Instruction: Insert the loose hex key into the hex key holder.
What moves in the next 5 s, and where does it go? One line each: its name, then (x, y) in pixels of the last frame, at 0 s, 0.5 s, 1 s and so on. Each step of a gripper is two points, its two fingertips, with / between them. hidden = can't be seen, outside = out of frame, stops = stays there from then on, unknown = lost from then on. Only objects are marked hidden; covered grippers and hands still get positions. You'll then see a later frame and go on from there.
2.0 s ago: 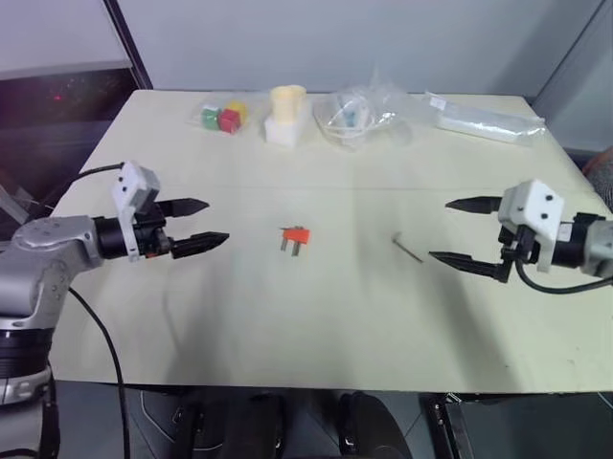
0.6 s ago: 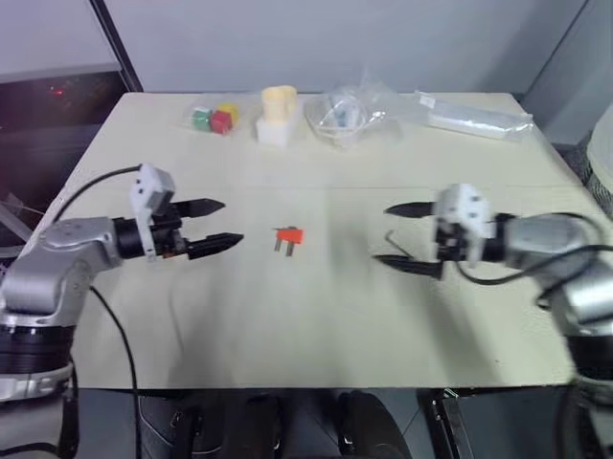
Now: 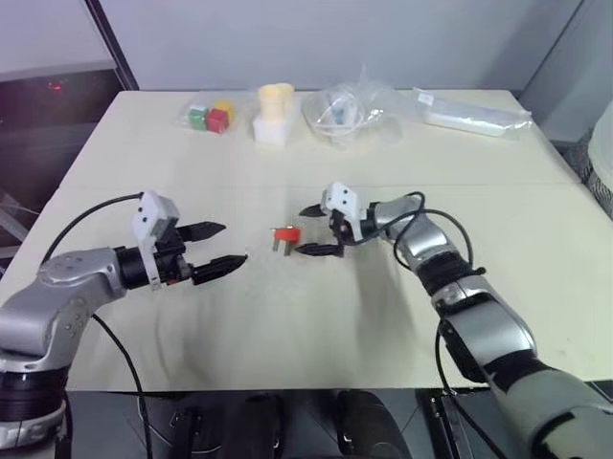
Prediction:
orange hex key holder: (286, 237) (284, 237) (281, 237) (278, 238) (272, 241) (292, 218) (293, 224) (289, 230) (284, 236) (284, 237) (280, 235)
left gripper: (227, 227)/(248, 256) (224, 229)/(249, 259) (223, 229)/(248, 258) (221, 227)/(247, 256) (214, 224)/(241, 252) (222, 227)/(249, 255) (239, 225)/(261, 247) (259, 223)/(272, 240) (278, 222)/(284, 232) (278, 225)/(284, 235) (276, 228)/(281, 237)
right gripper: (298, 214)/(294, 249) (302, 219)/(292, 251) (296, 217)/(287, 250) (290, 220)/(282, 252) (284, 232)/(277, 248) (302, 209)/(298, 227) (299, 215)/(298, 231) (290, 220)/(293, 236) (282, 226)/(288, 240) (282, 226)/(288, 241) (285, 216)/(289, 239)

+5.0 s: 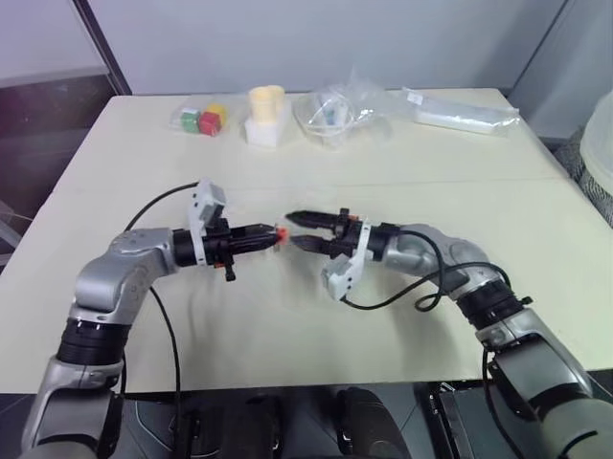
orange hex key holder: (280, 235) (279, 234) (278, 232) (278, 231) (277, 234) (277, 235) (283, 231) (290, 219) (293, 211) (293, 208) (292, 204)
L-shaped metal hex key: hidden hidden hidden (395, 245) (395, 245) (386, 247) (332, 171) (305, 148) (293, 158) (294, 163) (296, 165)
left gripper: (276, 228)/(281, 237) (276, 226)/(281, 235) (276, 225)/(281, 233) (276, 224)/(282, 232) (275, 227)/(280, 235) (275, 228)/(281, 236) (281, 223)/(287, 231) (291, 210)/(296, 217) (295, 201)/(300, 207) (296, 197)/(300, 203) (295, 193)/(300, 199)
right gripper: (285, 216)/(289, 239) (331, 217)/(323, 239) (378, 218)/(357, 239) (403, 224)/(378, 249) (398, 234)/(383, 246) (380, 241)/(377, 245) (329, 165)/(326, 170) (302, 139)/(299, 143) (291, 151)/(288, 155) (292, 155)/(289, 159) (293, 157)/(290, 161)

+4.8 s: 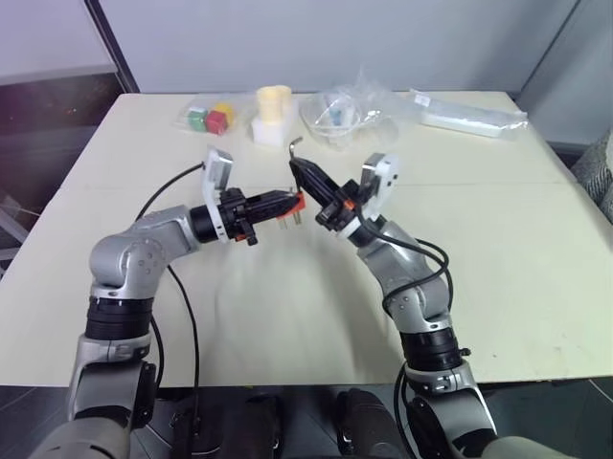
orange hex key holder: (292, 206) (292, 203) (292, 201) (291, 204) (291, 206) (289, 211) (275, 234) (262, 262) (256, 273) (252, 271) (247, 270)
L-shaped metal hex key: (295, 165) (297, 164) (300, 165) (300, 174) (297, 191) (294, 208) (282, 230) (269, 253) (263, 261) (260, 262) (257, 264)
left gripper: (295, 194)/(300, 200) (295, 191)/(300, 197) (295, 190)/(299, 195) (294, 193)/(299, 198) (294, 194)/(299, 199) (292, 199)/(296, 205) (278, 222)/(283, 228) (265, 251)/(270, 256) (251, 258)/(259, 266) (233, 249)/(248, 266) (216, 240)/(237, 265)
right gripper: (292, 158)/(289, 162) (295, 156)/(292, 160) (298, 158)/(295, 162) (298, 167)/(295, 171) (298, 174)/(285, 188) (320, 184)/(294, 211) (348, 206)/(324, 231) (360, 214)/(335, 238) (366, 218)/(343, 246) (370, 226)/(354, 259) (374, 233)/(364, 273)

